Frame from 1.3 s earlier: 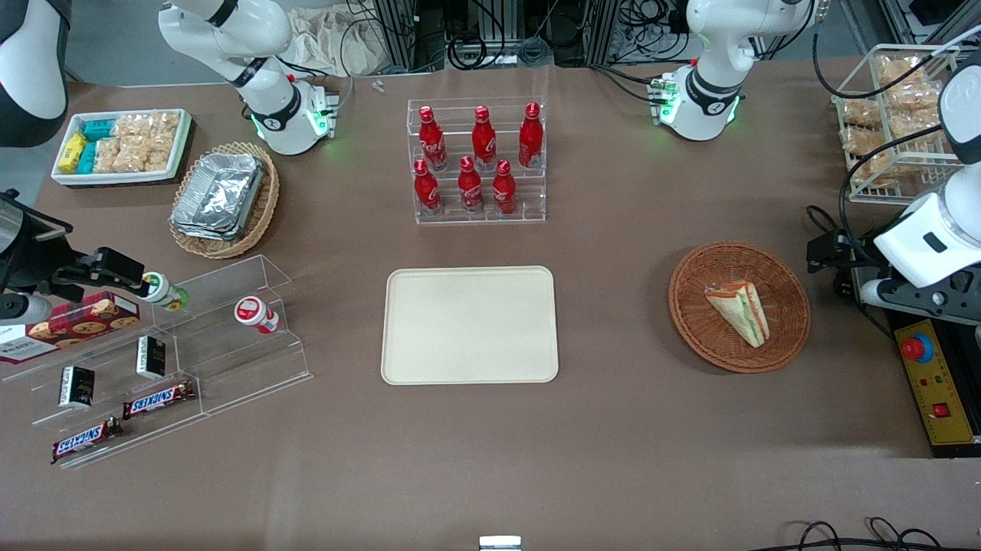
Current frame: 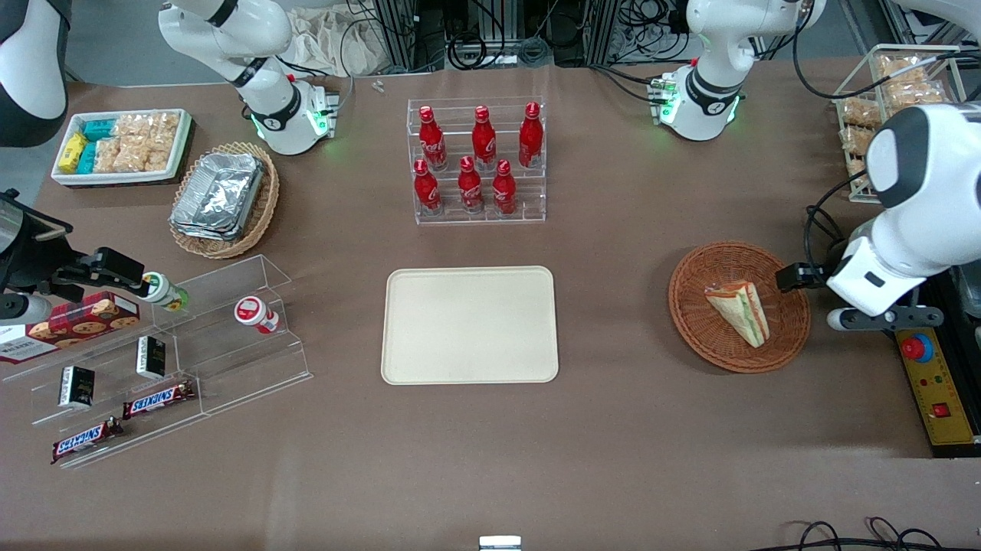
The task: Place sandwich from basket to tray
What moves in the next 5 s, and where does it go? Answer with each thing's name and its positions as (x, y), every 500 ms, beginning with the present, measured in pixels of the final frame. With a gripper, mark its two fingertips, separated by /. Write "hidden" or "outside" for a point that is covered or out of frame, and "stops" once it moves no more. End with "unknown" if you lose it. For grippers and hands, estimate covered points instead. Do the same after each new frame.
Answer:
wedge sandwich: (740, 311) (740, 311) (740, 311) (740, 311) (740, 311) (751, 307) (778, 289) (746, 273) (630, 282) hidden (535, 318)
gripper: (782, 289)/(836, 286) (750, 299)/(790, 282) (741, 301)/(775, 278) (733, 310)/(763, 285) (729, 312)/(754, 291) (738, 312)/(748, 303) (781, 281)/(789, 275) (743, 248)/(754, 244) (626, 265)/(636, 264) (555, 283)/(563, 282) (533, 304)/(541, 303)

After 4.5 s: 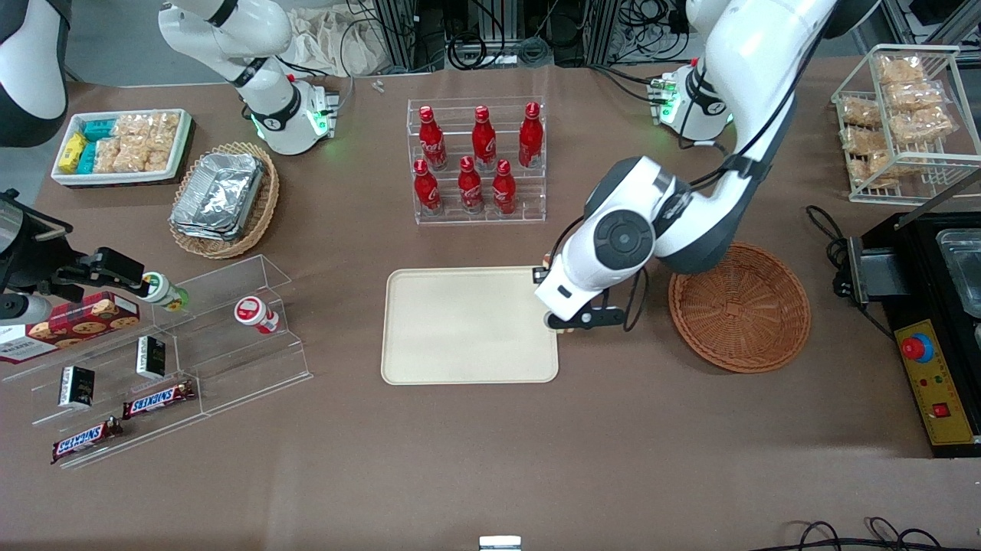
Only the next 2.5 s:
gripper: (555, 283)/(563, 282) (533, 304)/(541, 303) (525, 307)/(537, 307) (525, 315)/(566, 312) (613, 299)/(666, 293) (691, 285)/(748, 283)

